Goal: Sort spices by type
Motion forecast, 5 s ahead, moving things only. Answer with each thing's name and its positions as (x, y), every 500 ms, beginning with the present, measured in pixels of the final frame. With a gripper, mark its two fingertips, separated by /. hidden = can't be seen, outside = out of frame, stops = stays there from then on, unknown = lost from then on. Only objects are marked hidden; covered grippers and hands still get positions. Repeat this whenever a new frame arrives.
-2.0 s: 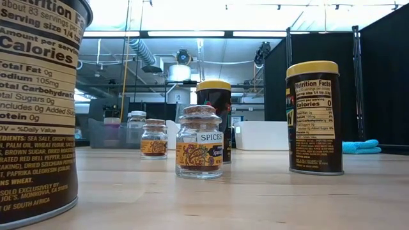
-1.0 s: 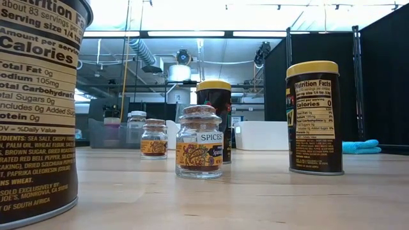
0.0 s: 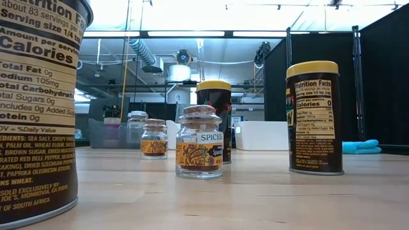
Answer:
glass spice jar with cork lid: (199, 143) (199, 143) (199, 143) (200, 143) (201, 143) (198, 132) (190, 103) (237, 20) hidden hidden hidden
robot's right gripper: outside/(335, 6) outside/(237, 22) (197, 22)/(187, 55) (199, 92)/(181, 109) (212, 144)/(192, 145) (209, 147)/(196, 147) (197, 118)/(189, 123) (227, 10)/(219, 31) outside outside outside

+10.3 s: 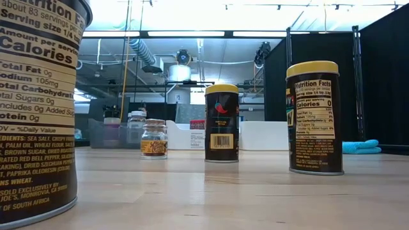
robot's right gripper: outside outside outside/(145, 1) (118, 32)/(134, 54) (132, 85)/(145, 93) (139, 121)/(151, 123) (142, 124)/(153, 126) (143, 124)/(154, 126) (143, 124)/(153, 126) (148, 143)/(157, 142) (149, 143)/(156, 142)

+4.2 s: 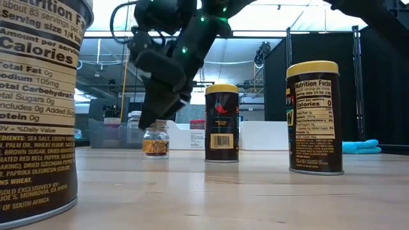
glass spice jar with cork lid: (156, 139) (156, 139) (157, 139) (158, 139) (156, 125) (154, 97) (159, 72) (173, 45) (210, 21) (247, 5) hidden
robot's right gripper: (142, 128)/(152, 129) (150, 144)/(158, 143) (149, 143)/(156, 142) (149, 143)/(157, 142) (150, 131)/(158, 132) (146, 97)/(153, 101) (152, 69)/(159, 76) (166, 42)/(172, 53) (202, 16)/(204, 32) outside/(237, 6) outside

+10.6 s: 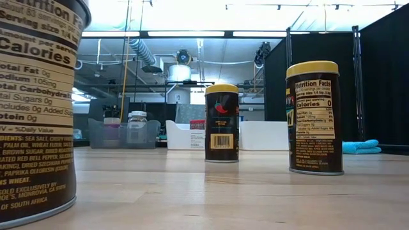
dark spice tin with yellow lid: (314, 118) (314, 118) (314, 118) (314, 118) (314, 118) (314, 118) (314, 118) (314, 118) (314, 118) (314, 119) (305, 117)
robot's right gripper: outside outside outside outside outside outside (289, 13)/(287, 59) (310, 39)/(302, 77) (308, 74)/(299, 100) (315, 104)/(305, 119) (295, 108)/(295, 115)

